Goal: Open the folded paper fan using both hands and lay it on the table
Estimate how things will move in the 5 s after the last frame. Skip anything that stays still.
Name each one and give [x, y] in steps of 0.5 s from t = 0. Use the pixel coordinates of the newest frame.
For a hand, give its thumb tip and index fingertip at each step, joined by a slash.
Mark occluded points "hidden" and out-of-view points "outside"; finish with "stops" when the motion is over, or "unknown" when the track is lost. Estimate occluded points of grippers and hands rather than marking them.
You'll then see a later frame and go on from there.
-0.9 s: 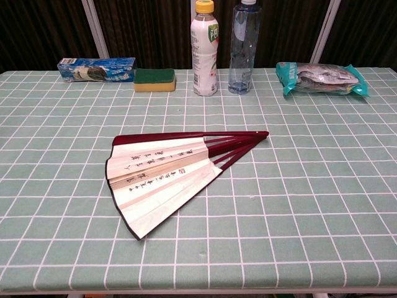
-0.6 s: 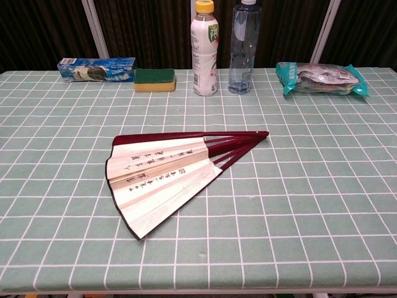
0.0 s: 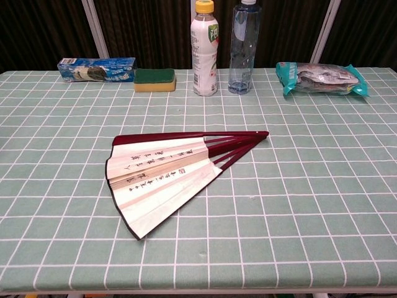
paper folding fan with dark red ribs: [172, 172] [172, 172] [172, 172] [172, 172] [172, 172] [171, 173] [168, 167] [149, 124] [104, 43] [105, 28] [115, 22]
left robot hand: outside [51, 107]/[81, 70] [119, 120]/[145, 91] [156, 135]/[179, 112] [167, 144]/[185, 125] [176, 147]/[189, 131] [181, 139]/[188, 123] [161, 88]/[159, 68] [119, 0]/[112, 0] outside outside
right robot hand: outside outside outside outside outside outside outside outside [377, 109]/[336, 72] [254, 70]/[228, 45] [182, 45]/[181, 17]

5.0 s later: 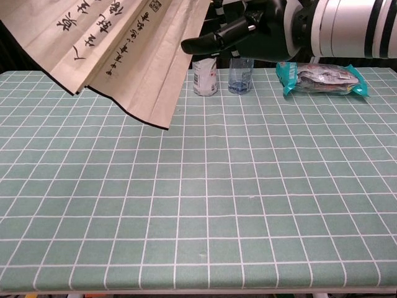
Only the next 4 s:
paper folding fan with dark red ribs: [115, 22] [124, 9] [155, 22] [180, 53] [182, 57] [194, 68] [204, 88] [192, 129] [184, 142]
left robot hand: outside outside [105, 0]/[99, 0] [105, 56]/[102, 22] [95, 62]/[93, 39] [93, 82]/[93, 66] [100, 113]/[112, 93] [104, 153]/[139, 103] [114, 174]/[156, 107]
right robot hand: [182, 45]/[181, 17] [177, 21]/[186, 9] [227, 11]/[241, 3] [280, 20]/[292, 7] [296, 24]/[297, 7] [311, 39]/[303, 18] [327, 65]/[307, 42] [336, 117]/[311, 75] [352, 132]/[329, 69]

